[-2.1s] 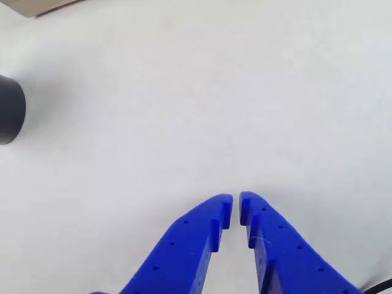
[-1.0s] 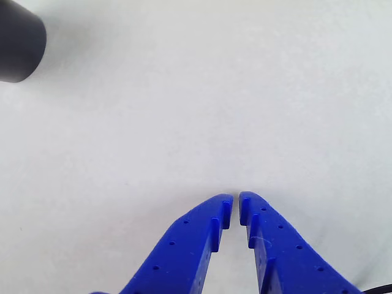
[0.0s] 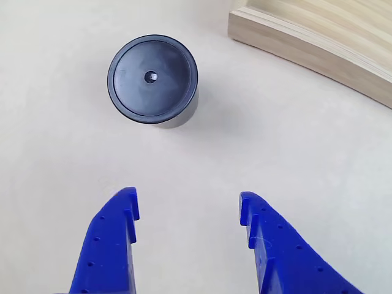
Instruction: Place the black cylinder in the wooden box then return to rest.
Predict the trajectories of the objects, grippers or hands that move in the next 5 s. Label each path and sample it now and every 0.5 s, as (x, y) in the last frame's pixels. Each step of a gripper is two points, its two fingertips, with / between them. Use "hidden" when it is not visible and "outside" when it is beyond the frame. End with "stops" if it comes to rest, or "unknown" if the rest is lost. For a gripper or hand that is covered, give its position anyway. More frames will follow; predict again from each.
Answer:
black cylinder: (153, 81) (159, 111) (158, 149) (162, 158) (170, 165) (170, 167) (163, 174) (165, 178) (181, 194) (181, 200) (183, 206)
blue gripper: (131, 189)/(244, 194) (116, 190)/(244, 194) (115, 190)/(244, 194) (115, 190)/(244, 194) (115, 190)/(244, 194) (112, 190)/(244, 194) (108, 190)/(244, 194) (108, 190)/(244, 194) (108, 190)/(244, 194) (111, 190)/(244, 194) (119, 190)/(245, 194)

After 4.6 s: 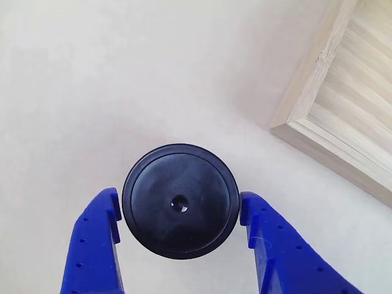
black cylinder: (181, 201) (184, 207) (187, 213) stops
blue gripper: (112, 190)/(244, 194) (120, 190)/(245, 194) (129, 189)/(246, 194) (129, 189)/(246, 194) (129, 189)/(246, 194) (129, 189)/(246, 194) (129, 189)/(246, 194) (129, 189)/(246, 194) (129, 189)/(246, 194) (129, 189)/(246, 194) (123, 189)/(244, 194)

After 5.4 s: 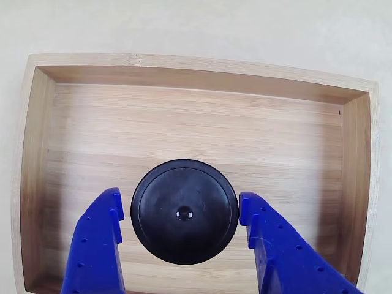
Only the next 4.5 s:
black cylinder: (184, 212) (186, 191) (199, 166) (212, 142) (201, 102) (185, 59) (186, 7) hidden hidden hidden
blue gripper: (115, 190)/(244, 194) (112, 190)/(244, 194) (125, 190)/(244, 194) (138, 189)/(244, 194) (176, 192)/(244, 194) (219, 195)/(244, 194) (228, 196)/(244, 194) stops

